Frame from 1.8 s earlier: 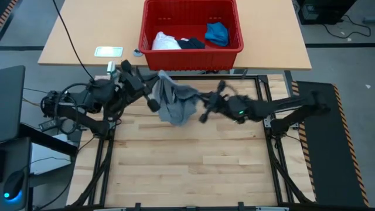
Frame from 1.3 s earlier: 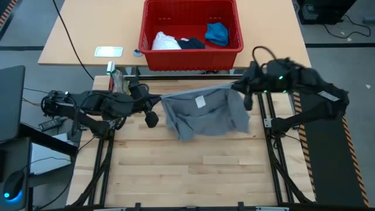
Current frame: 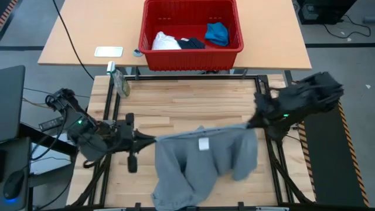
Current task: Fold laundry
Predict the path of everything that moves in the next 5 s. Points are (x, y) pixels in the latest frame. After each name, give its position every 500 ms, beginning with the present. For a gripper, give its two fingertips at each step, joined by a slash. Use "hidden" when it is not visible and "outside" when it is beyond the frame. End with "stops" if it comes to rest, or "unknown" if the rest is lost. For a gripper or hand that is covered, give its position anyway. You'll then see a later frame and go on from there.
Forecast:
gray t-shirt: (200, 161) (186, 149) (183, 142) (183, 142) (183, 141) (185, 139) (186, 137) (186, 137) (186, 134) (185, 131) (184, 128)
robot's left gripper: (157, 140)/(157, 140) (147, 106)/(147, 106) (139, 88)/(144, 91) (162, 109)/(166, 114) (163, 123)/(166, 127) (148, 123)/(152, 127) (150, 110)/(154, 113) (152, 132)/(156, 135) (135, 127)/(139, 130) (145, 127)/(150, 130) (152, 141)/(156, 142)
robot's right gripper: (245, 129)/(245, 129) (212, 102)/(212, 102) (204, 87)/(206, 84) (206, 109)/(208, 106) (209, 126)/(211, 125) (229, 123)/(230, 122) (228, 115)/(229, 114) (221, 127)/(222, 126) (235, 118)/(236, 118) (231, 124)/(231, 124) (224, 133)/(224, 133)

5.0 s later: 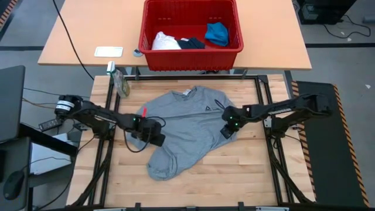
robot's left gripper: (152, 141)/(156, 142) (139, 128)/(143, 130) (144, 132)/(147, 133) (155, 137)/(160, 138) (153, 138)/(159, 137) (150, 141)/(156, 141) (151, 138)/(156, 137) (153, 133)/(153, 133) (153, 134)/(153, 134) stops
robot's right gripper: (224, 133)/(224, 133) (225, 135)/(225, 135) (225, 133)/(226, 132) (222, 132)/(224, 130) (221, 130)/(223, 129) (220, 131)/(223, 130) (219, 134)/(222, 133) (230, 138)/(233, 138) (235, 125)/(239, 124) (233, 109)/(235, 109) (228, 112)/(229, 112)

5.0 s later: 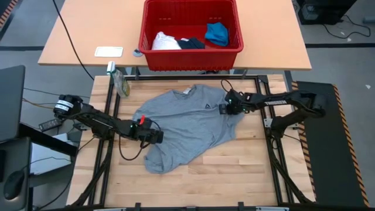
gray t-shirt: (185, 124) (187, 119) (187, 121) (186, 120) (184, 121) (183, 122) (183, 122) (182, 122) (182, 123) (180, 117) (183, 95)
robot's left gripper: (153, 136)/(153, 136) (154, 138)/(154, 138) (153, 137)/(153, 137) (153, 138)/(153, 138) (151, 139)/(151, 139) (151, 141)/(151, 141) (148, 142)/(151, 143) (148, 144)/(155, 143) (156, 140)/(156, 140) (141, 112)/(141, 112) (117, 84)/(117, 84)
robot's right gripper: (228, 112)/(229, 112) (234, 99)/(234, 99) (227, 115)/(227, 115) (228, 92)/(229, 92) (230, 110)/(231, 109) (229, 109)/(234, 108) (229, 122)/(235, 122) (231, 121)/(232, 121) (223, 120)/(223, 120) (228, 94)/(228, 94) (252, 68)/(252, 68)

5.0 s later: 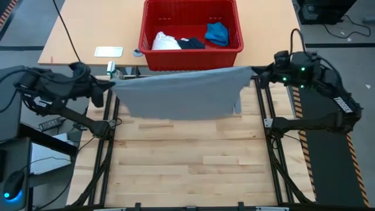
gray t-shirt: (183, 95) (187, 96) (191, 97) (195, 114) (195, 125) (194, 121) (192, 114) (192, 112) (192, 112) (192, 113) (194, 121)
robot's left gripper: (117, 84)/(117, 84) (120, 83)/(120, 83) (126, 83)/(126, 84) (150, 134)/(150, 135) (145, 153)/(145, 153) (145, 119)/(146, 119) (144, 99)/(145, 99) (146, 98)/(151, 99) (159, 103)/(163, 105) (169, 125)/(173, 126) (165, 126)/(169, 128)
robot's right gripper: (252, 68)/(252, 68) (245, 60)/(245, 60) (249, 72)/(249, 72) (249, 123)/(249, 123) (248, 144)/(248, 144) (246, 120)/(246, 120) (241, 103)/(241, 103) (234, 96)/(237, 97) (225, 105)/(225, 104) (224, 119)/(224, 119) (222, 133)/(222, 133)

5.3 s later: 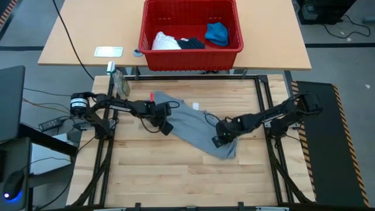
gray t-shirt: (195, 126) (197, 136) (198, 136) (197, 152) (196, 155) (196, 155) (196, 155) (196, 155) (194, 147) (186, 110) (178, 75)
robot's left gripper: (163, 124)/(166, 127) (174, 132)/(175, 137) (166, 125)/(168, 129) (157, 131)/(159, 134) (157, 120)/(161, 122) (162, 117)/(169, 120) (164, 117)/(171, 117) (166, 115)/(169, 116) (171, 111)/(172, 111) (168, 74)/(168, 74) (166, 76)/(166, 77)
robot's right gripper: (221, 144)/(221, 144) (215, 166)/(216, 166) (222, 147)/(222, 147) (214, 173)/(214, 173) (203, 141)/(204, 141) (193, 114)/(199, 111) (188, 111)/(194, 108) (185, 115)/(189, 113) (185, 109)/(185, 109) (185, 69)/(186, 69) (193, 73)/(194, 73)

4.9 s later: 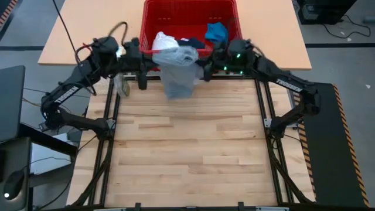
gray t-shirt: (178, 71) (179, 90) (180, 108) (182, 127) (183, 124) (183, 121) (182, 115) (181, 113) (180, 113) (179, 113) (181, 116)
robot's left gripper: (163, 63)/(163, 63) (165, 130)/(165, 131) (166, 147)/(166, 148) (169, 160)/(169, 160) (164, 151)/(164, 152) (164, 122)/(165, 122) (158, 108)/(160, 110) (155, 101)/(159, 104) (167, 123)/(169, 128) (170, 132)/(171, 137) (171, 136)/(171, 137)
robot's right gripper: (194, 61)/(194, 61) (189, 121)/(189, 120) (192, 142)/(192, 142) (198, 154)/(198, 153) (194, 144)/(194, 143) (195, 116)/(195, 116) (193, 106)/(194, 106) (191, 95)/(194, 95) (192, 122)/(193, 119) (193, 129)/(193, 120) (196, 132)/(196, 130)

